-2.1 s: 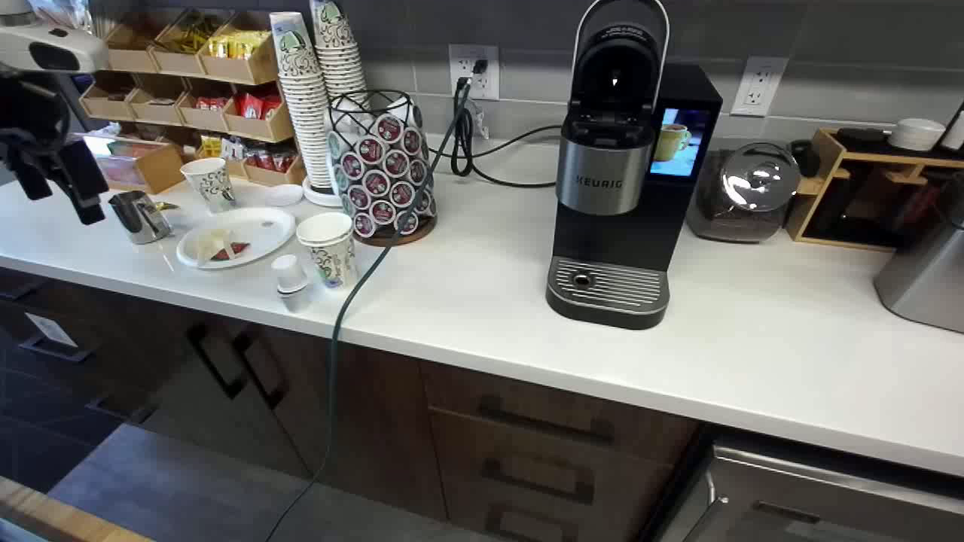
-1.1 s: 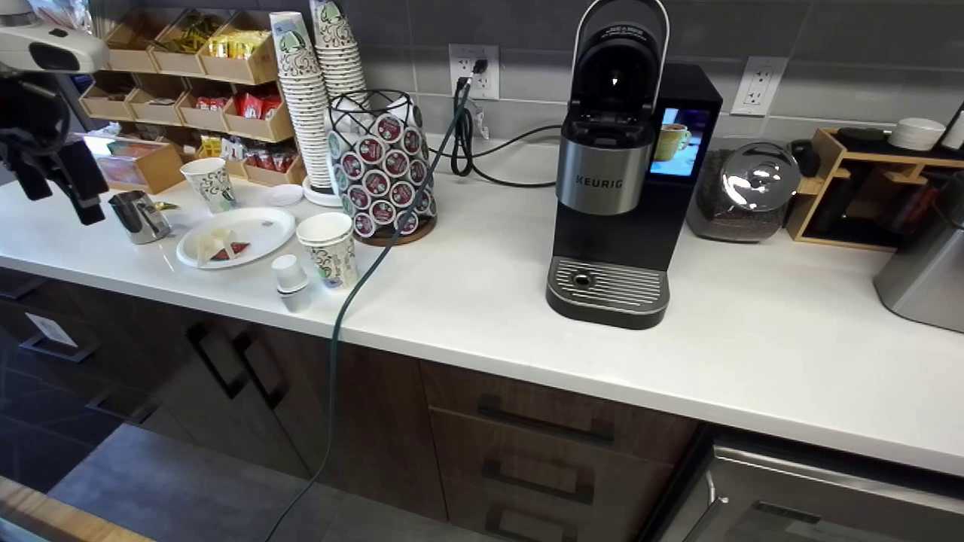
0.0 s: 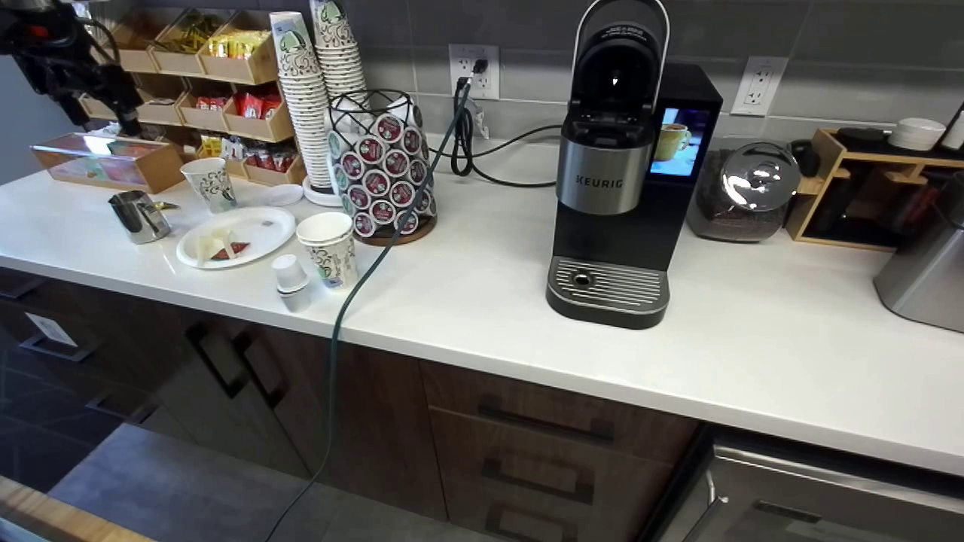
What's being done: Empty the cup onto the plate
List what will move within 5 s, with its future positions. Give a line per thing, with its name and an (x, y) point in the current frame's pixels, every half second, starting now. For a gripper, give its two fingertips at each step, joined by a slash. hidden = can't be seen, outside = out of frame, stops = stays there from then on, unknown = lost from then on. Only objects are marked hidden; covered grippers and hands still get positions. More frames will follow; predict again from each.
patterned paper cup: (211, 185) (211, 185) (211, 185) (211, 185) (211, 185) (210, 185) (207, 185) (197, 175) (185, 165) (177, 175) (147, 178)
gripper: (135, 135)/(85, 125) (141, 143)/(92, 133) (157, 148)/(132, 136) (181, 165)/(177, 155) (186, 176)/(188, 169) (191, 180)/(196, 173) (198, 182)/(199, 180) (192, 165)/(192, 165) (175, 149)/(175, 149) (158, 163)/(159, 163) (104, 160)/(106, 161)

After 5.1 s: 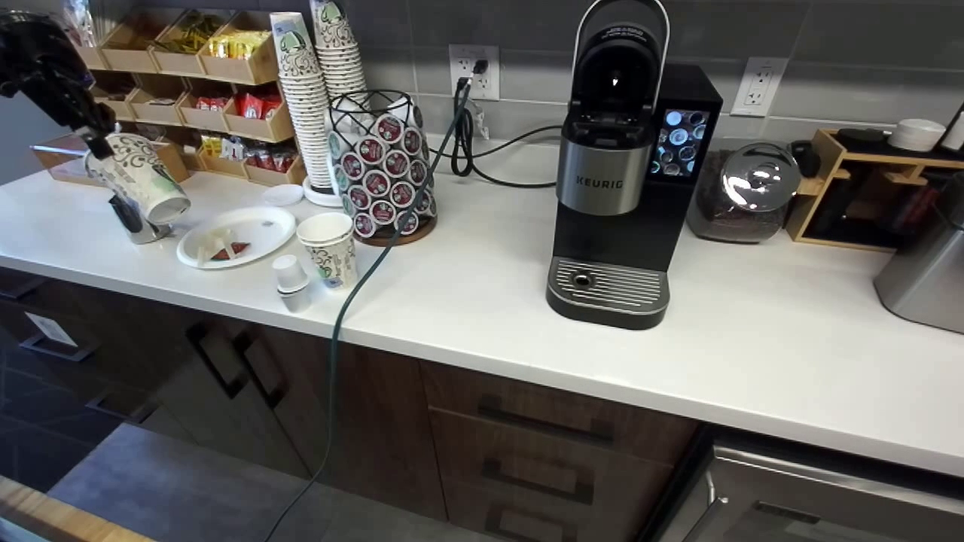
patterned paper cup: (139, 179) (166, 154) (194, 128) (201, 118) (207, 108) (189, 112) (175, 139) (173, 165) (201, 179) (243, 195) (252, 204)
gripper: (106, 157)/(108, 157) (140, 132)/(142, 134) (164, 109)/(167, 112) (179, 88)/(181, 90) (185, 88)/(186, 90) (164, 89)/(165, 91) (149, 118)/(150, 119) (158, 155)/(158, 155) (179, 164)/(180, 164) (232, 189)/(233, 188) (234, 196)/(234, 195)

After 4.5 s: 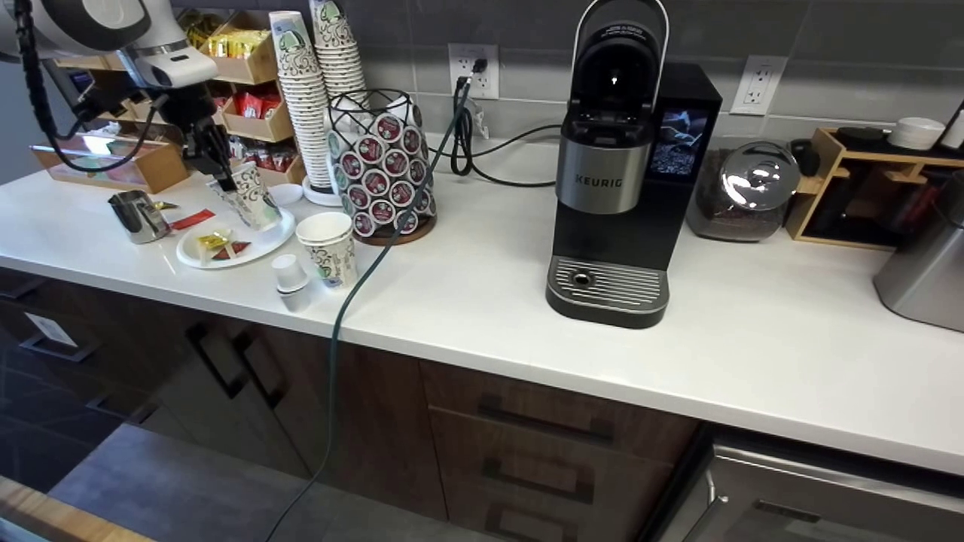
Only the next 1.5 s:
patterned paper cup: (246, 196) (253, 204) (266, 218) (279, 232)
gripper: (232, 190)/(232, 189) (235, 197)/(236, 196) (260, 217)/(261, 216) (256, 228)/(270, 215)

